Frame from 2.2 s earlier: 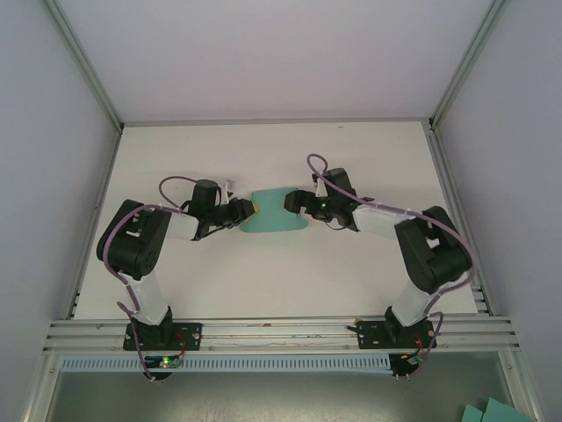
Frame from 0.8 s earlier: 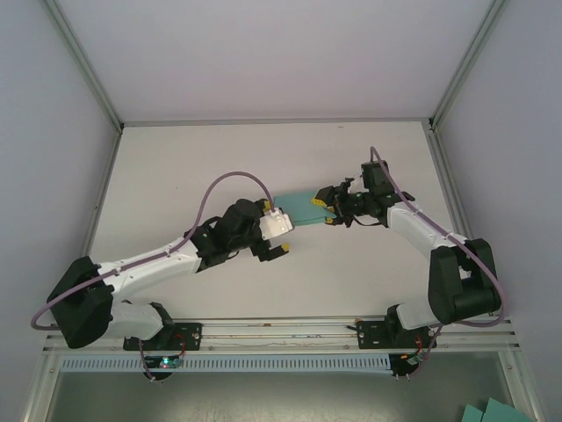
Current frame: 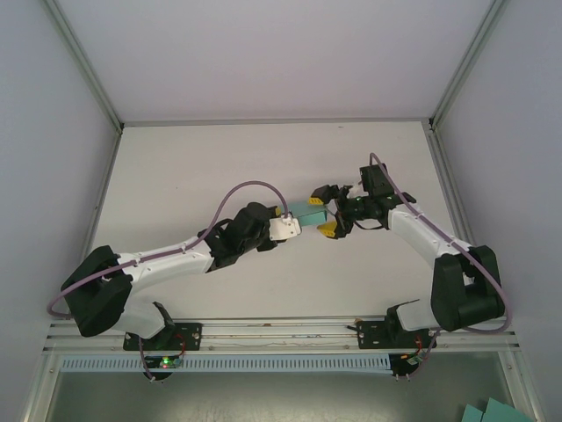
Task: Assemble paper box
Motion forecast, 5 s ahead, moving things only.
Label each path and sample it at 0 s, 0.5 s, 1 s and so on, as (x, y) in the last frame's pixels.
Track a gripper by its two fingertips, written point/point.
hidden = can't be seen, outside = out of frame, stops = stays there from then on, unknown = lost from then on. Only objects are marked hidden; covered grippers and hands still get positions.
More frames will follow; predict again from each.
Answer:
teal paper box: (302, 215) (292, 230) (285, 241) (284, 241) (286, 239) (284, 238) (284, 239) (286, 241) (283, 240) (281, 241) (277, 240)
robot's left gripper: (282, 213)/(286, 227) (273, 219)/(275, 232) (267, 239)/(268, 250) (266, 238)/(268, 249) (266, 238)/(268, 248) (266, 237)/(269, 248) (266, 237)/(269, 247) (268, 239)/(271, 249) (268, 235)/(273, 247) (257, 215)/(275, 239) (247, 230)/(252, 234)
robot's right gripper: (308, 200)/(317, 224) (339, 185)/(363, 184) (303, 214)/(321, 201) (310, 223)/(317, 218) (308, 224)/(308, 224) (304, 223)/(305, 223) (302, 223)/(303, 223) (308, 231)/(309, 231) (307, 227)/(307, 227) (305, 232)/(305, 232) (302, 231)/(303, 231)

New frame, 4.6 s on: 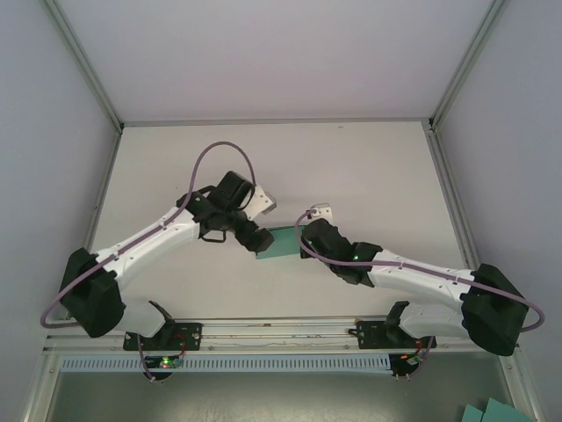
teal paper box: (280, 241) (277, 240) (277, 237) (280, 236) (282, 234) (284, 233) (283, 231) (281, 229) (280, 226) (279, 223) (280, 222)
robot's left gripper: (251, 217)/(270, 239) (250, 231)/(250, 231) (254, 226)/(254, 226) (255, 227)/(255, 227) (259, 224)/(259, 224) (260, 223)/(260, 223) (248, 228)/(264, 234) (237, 219)/(265, 223) (242, 220)/(262, 216) (248, 214)/(259, 209) (257, 209)/(258, 209)
robot's right gripper: (304, 232)/(305, 232) (302, 231)/(302, 231) (302, 233)/(303, 233) (303, 232)/(303, 232) (303, 235)/(323, 232) (304, 213)/(324, 212) (304, 221)/(320, 223) (302, 221)/(315, 223) (301, 220)/(313, 222) (299, 217)/(310, 219) (303, 218)/(307, 219)

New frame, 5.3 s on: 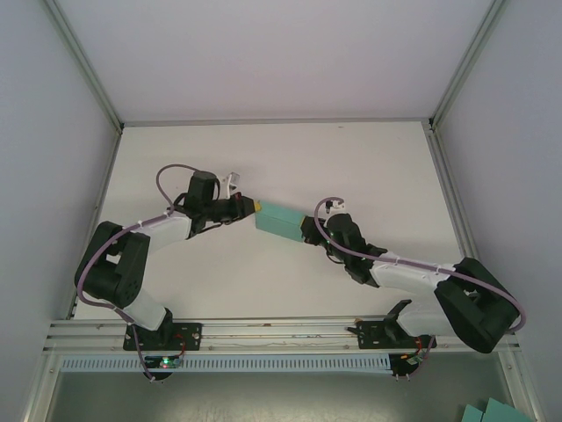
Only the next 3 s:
teal paper box: (281, 222) (284, 222) (285, 222) hidden hidden (284, 202) (282, 205)
robot's left gripper: (258, 208)/(258, 208) (245, 201)/(267, 195) (205, 208)/(234, 202) (189, 229)/(219, 222) (182, 231)/(213, 223) (178, 232)/(208, 223) (175, 218)/(206, 209)
robot's right gripper: (304, 218)/(306, 219) (310, 209)/(328, 209) (282, 217)/(299, 192) (285, 226)/(290, 209) (284, 198)/(285, 186) (284, 217)/(282, 194) (285, 235)/(288, 203)

